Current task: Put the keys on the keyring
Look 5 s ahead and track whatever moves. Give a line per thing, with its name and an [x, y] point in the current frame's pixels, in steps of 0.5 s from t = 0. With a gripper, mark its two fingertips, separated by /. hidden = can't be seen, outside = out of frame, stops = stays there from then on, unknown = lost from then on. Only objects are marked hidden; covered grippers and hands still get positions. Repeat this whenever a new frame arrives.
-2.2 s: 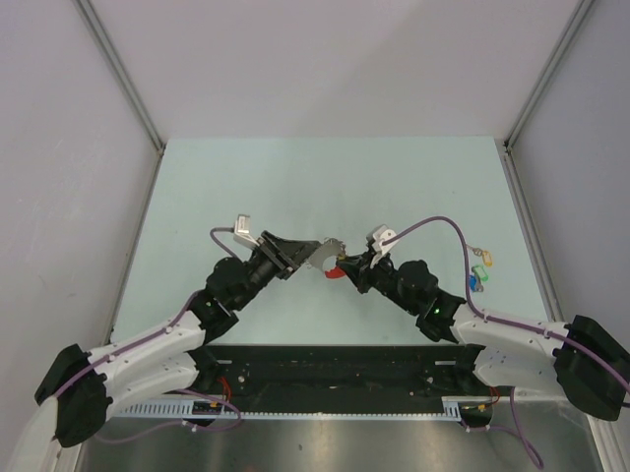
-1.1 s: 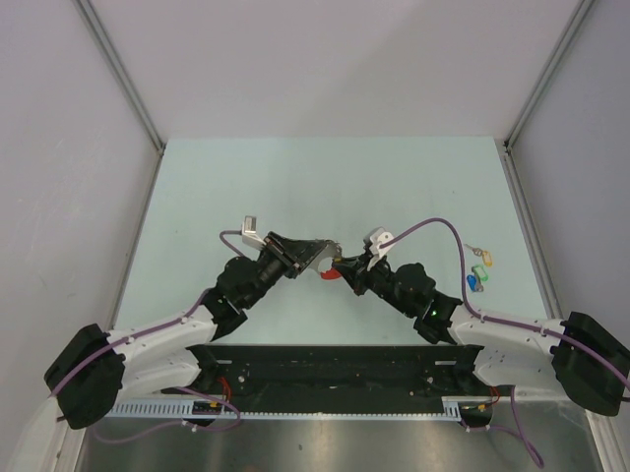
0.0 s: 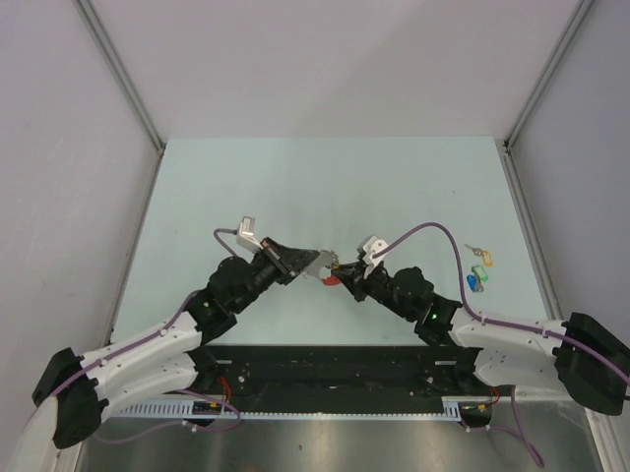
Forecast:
metal keyring holder with red grip: [323, 266] [320, 261] [318, 265] [317, 274] [317, 281] [316, 285] [315, 280] [320, 271] stops
key with solid yellow tag: [335, 263] [333, 261] [328, 269] [323, 281] [320, 288] [318, 292] [318, 290] [325, 281] stops
robot's left gripper: [316, 251]/[316, 251] [320, 244]/[320, 244] [317, 243]/[317, 243] [314, 259]/[314, 259] [318, 264]/[318, 264] [319, 266]/[319, 266] [312, 253]/[316, 268] [290, 230]/[301, 244] [309, 239]/[316, 252] [317, 249]/[319, 257] [319, 252]/[319, 252]
robot's right gripper: [336, 266]/[336, 266] [336, 271]/[342, 263] [342, 268]/[352, 251] [331, 262]/[334, 247] [323, 267]/[324, 259] [319, 266]/[319, 264] [319, 264]/[319, 264] [324, 252]/[324, 252] stops

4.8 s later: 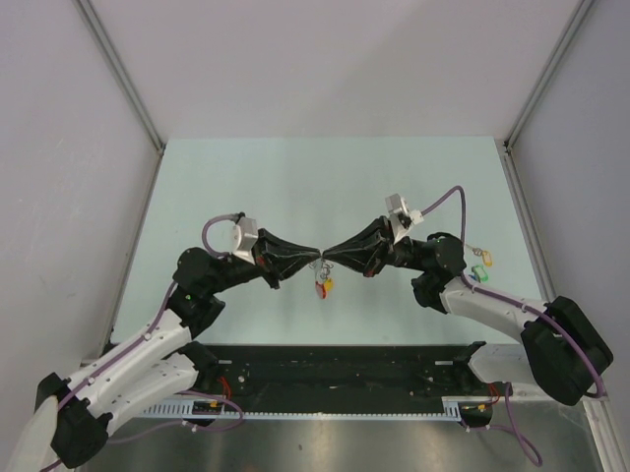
metal keyring holder with red grip: [321, 276] [320, 273] [318, 271] [312, 282] [312, 286] [310, 289] [316, 279] [318, 273] [315, 270] [315, 273] [321, 274]
key with solid yellow tag: [328, 281] [329, 276] [328, 275] [320, 287] [317, 292] [319, 294] [323, 284] [324, 280] [321, 279] [323, 277] [328, 276]
robot's left gripper: [319, 251]/[319, 252] [318, 254]/[318, 254] [314, 253]/[314, 253] [310, 264]/[310, 264] [312, 269]/[312, 269] [311, 272]/[311, 272] [293, 251]/[299, 263] [298, 244]/[306, 257] [299, 243]/[307, 257] [310, 246]/[313, 255] [313, 251]/[314, 254]
robot's right gripper: [324, 251]/[324, 251] [326, 255]/[326, 246] [328, 249]/[329, 238] [319, 265]/[319, 257] [313, 269]/[312, 263] [311, 270]/[311, 270] [317, 258]/[317, 258] [318, 249]/[318, 249] stops

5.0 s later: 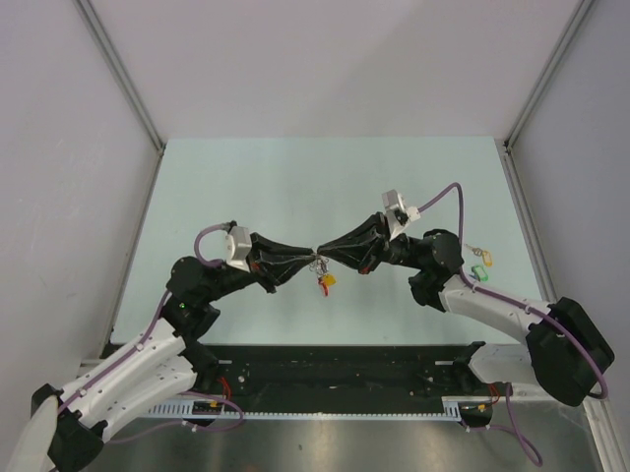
metal keyring holder with red grip: [321, 274] [321, 277] [316, 271] [317, 292] [320, 288] [318, 285] [301, 281] [299, 274] stops
key with solid yellow tag: [328, 276] [331, 274] [322, 280] [326, 294] [326, 297] [326, 290] [309, 284] [307, 276] stops
key with blue tag: [475, 283] [475, 283] hidden hidden hidden hidden [475, 283] [475, 284] [474, 286] hidden [399, 286]
robot's left gripper: [313, 250]/[314, 254] [314, 254]/[314, 254] [312, 255]/[312, 255] [312, 278]/[312, 278] [316, 274]/[316, 274] [314, 269]/[314, 269] [298, 263]/[298, 263] [292, 258]/[292, 258] stops
robot's right gripper: [318, 247]/[318, 247] [318, 249]/[318, 249] [338, 251]/[344, 225] [373, 240]/[398, 225] [378, 235]/[407, 227] [404, 234]/[435, 236] [465, 247]/[490, 265] [472, 266]/[490, 283] [469, 279]/[478, 288] [471, 286]/[471, 286] [420, 274]/[420, 274]

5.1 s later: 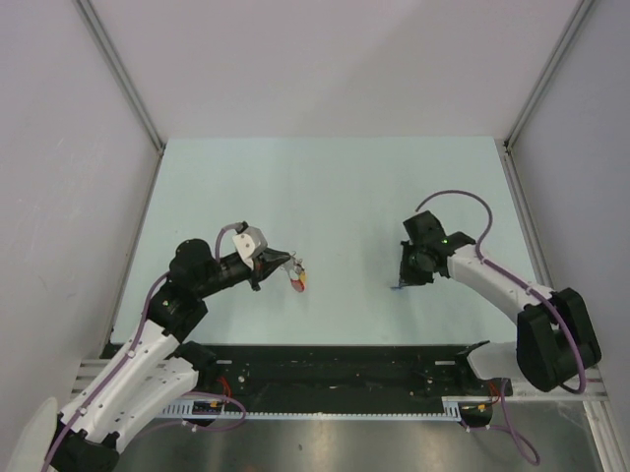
key with blue tag: [399, 286] [378, 289] [372, 283] hidden hidden hidden hidden hidden hidden hidden [362, 265]
robot's right gripper: [402, 282]/[402, 282] [369, 292]/[369, 292] [363, 286]/[367, 283] [360, 275]/[371, 272] [356, 286]/[364, 286] [362, 286]/[368, 286] [364, 286]/[367, 286] [365, 287]/[367, 287] [367, 287]/[367, 288] [370, 287]/[370, 287] [365, 263]/[365, 263]

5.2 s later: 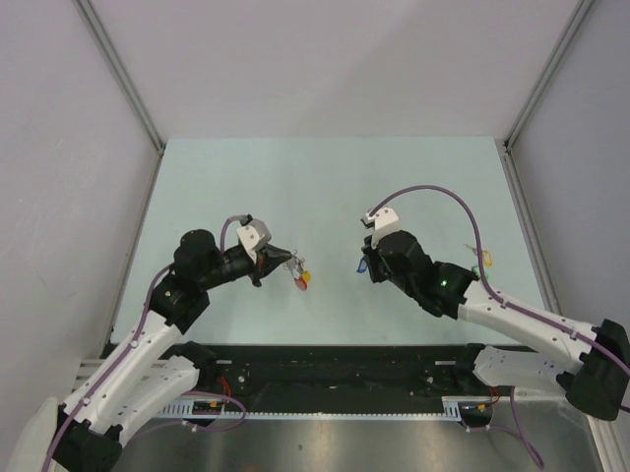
metal keyring holder with red grip: [297, 271] [302, 260] [307, 266] [311, 276] [312, 279] [317, 284] stops
key with solid yellow tag: [305, 273] [310, 262] [314, 270] [315, 282] [315, 286] [321, 292] stops
key with blue tag: [362, 265] [347, 266] [342, 271] [342, 265] [337, 265] [332, 269] [329, 273] [329, 275] stops
robot's left gripper: [291, 254]/[291, 254] [299, 237]/[299, 237] [305, 244]/[305, 244] [308, 257]/[308, 257] [310, 261]/[310, 261] [314, 266]/[314, 266] stops
robot's right gripper: [366, 256]/[366, 256] [346, 257]/[346, 257] [340, 264]/[340, 264] [343, 255]/[343, 255] [338, 256]/[338, 256] [332, 260]/[332, 260] [331, 265]/[331, 265] [328, 268]/[328, 268] [327, 268]/[327, 268] [327, 268]/[327, 268] [321, 267]/[321, 267]

